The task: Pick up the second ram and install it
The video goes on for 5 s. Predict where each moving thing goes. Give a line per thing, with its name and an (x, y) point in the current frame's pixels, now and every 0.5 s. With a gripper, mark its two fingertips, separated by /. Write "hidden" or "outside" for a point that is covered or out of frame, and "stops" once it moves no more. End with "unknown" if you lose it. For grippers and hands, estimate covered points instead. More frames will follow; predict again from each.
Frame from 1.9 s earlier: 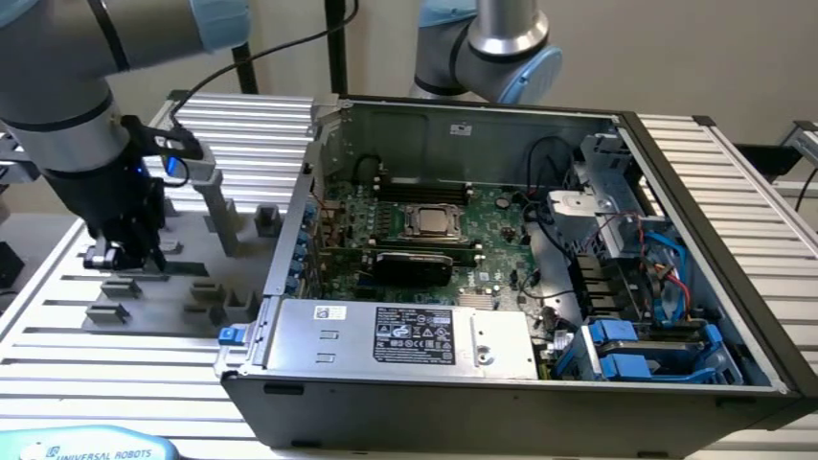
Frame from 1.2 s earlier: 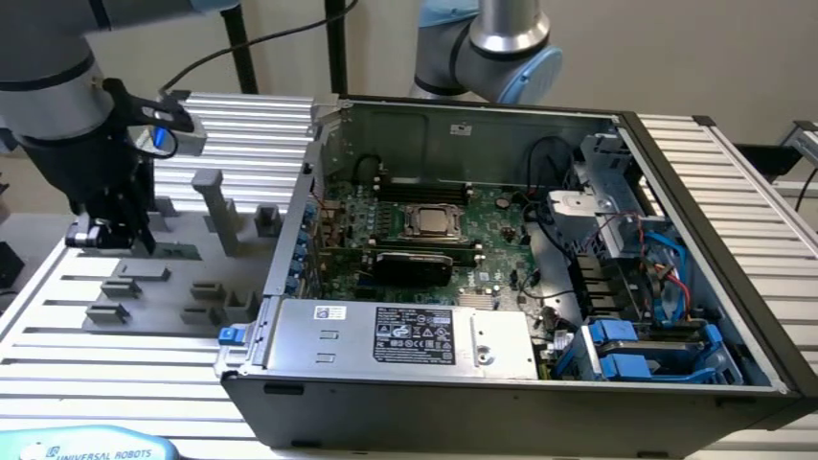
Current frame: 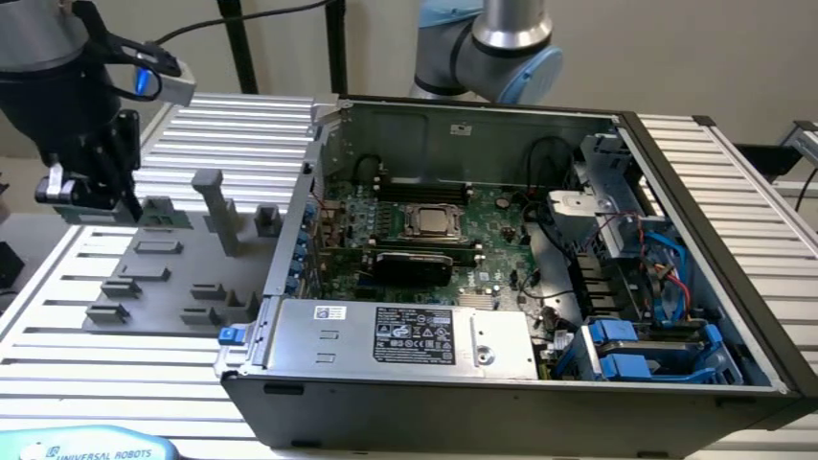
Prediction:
green RAM stick: (123, 217) (125, 201) (133, 187) (156, 181) (178, 178) (201, 175) (224, 173) (249, 171) (273, 169) (297, 168) (322, 168)
gripper: (131, 216)/(130, 219) (133, 200)/(131, 203) (145, 186)/(144, 189) (166, 179)/(165, 182) (189, 176)/(187, 178) (212, 173)/(211, 176) (235, 170)/(234, 173) (259, 168)/(259, 171) (284, 167)/(283, 170) (309, 167)/(308, 170) (333, 167)/(333, 170)

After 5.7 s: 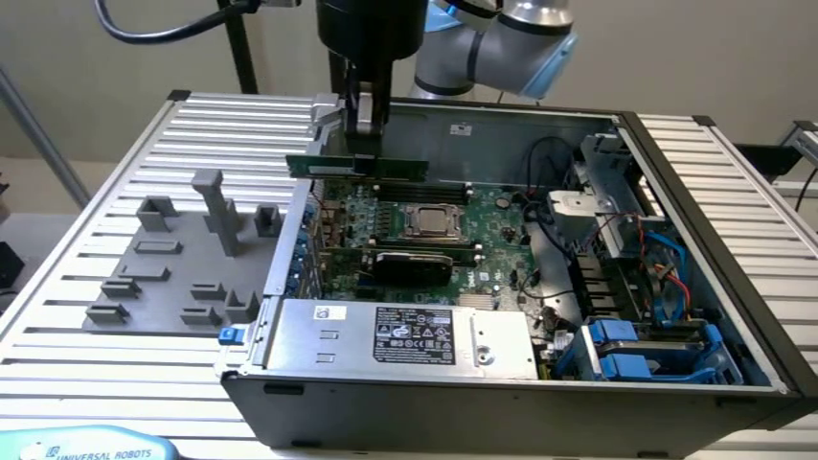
green RAM stick: (357, 167) (381, 168) (404, 170) (421, 171) (433, 170) (436, 168) (435, 164) (433, 161) (432, 161) (430, 165) (429, 167)
gripper: (368, 167)/(367, 169) (391, 167)/(391, 170) (413, 169)/(413, 171) (434, 171)/(434, 174) (443, 169)/(444, 172) (443, 166)/(444, 168) (442, 162)/(442, 164) (440, 158)/(440, 160) (438, 159)/(438, 161) (437, 164)/(437, 166) (435, 166)/(435, 168)

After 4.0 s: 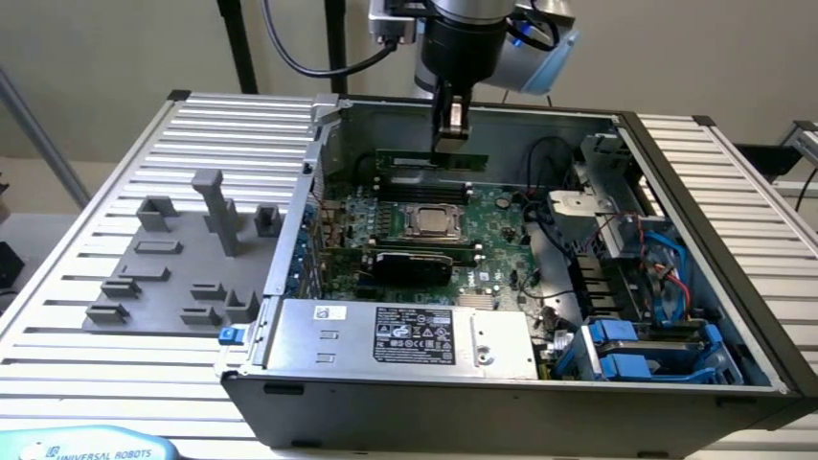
green RAM stick: (432, 161) (430, 165) (429, 167) (429, 167) (429, 168) (429, 170) (430, 179) (431, 187) (432, 194) (432, 200) (432, 205)
gripper: (438, 159)/(438, 161) (437, 164)/(437, 166) (435, 166)/(435, 168) (435, 166)/(435, 168) (435, 166)/(435, 168) (435, 167)/(435, 169) (436, 177)/(436, 179) (438, 187)/(438, 189) (438, 194)/(438, 196) (438, 199)/(438, 201) (437, 204)/(437, 206)

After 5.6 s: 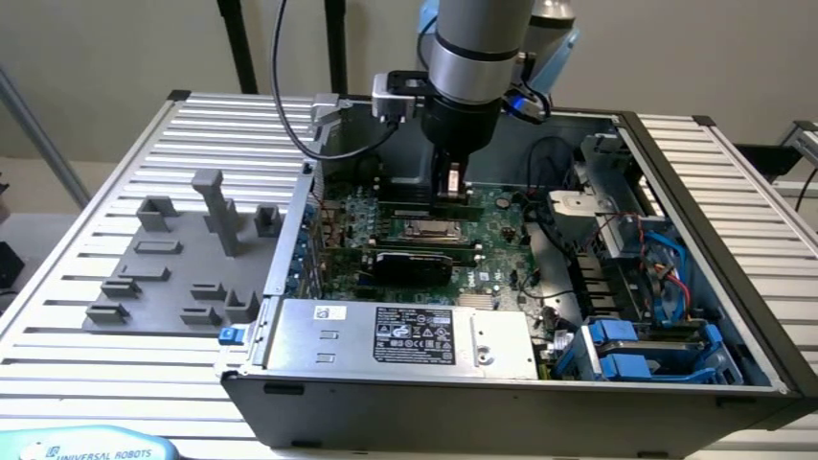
green RAM stick: (431, 212) (429, 217) (428, 223) (428, 227) (428, 230) stops
gripper: (437, 211)/(437, 213) (436, 216)/(436, 218) (435, 222)/(435, 224) (434, 227)/(434, 229) (434, 229)/(434, 231) stops

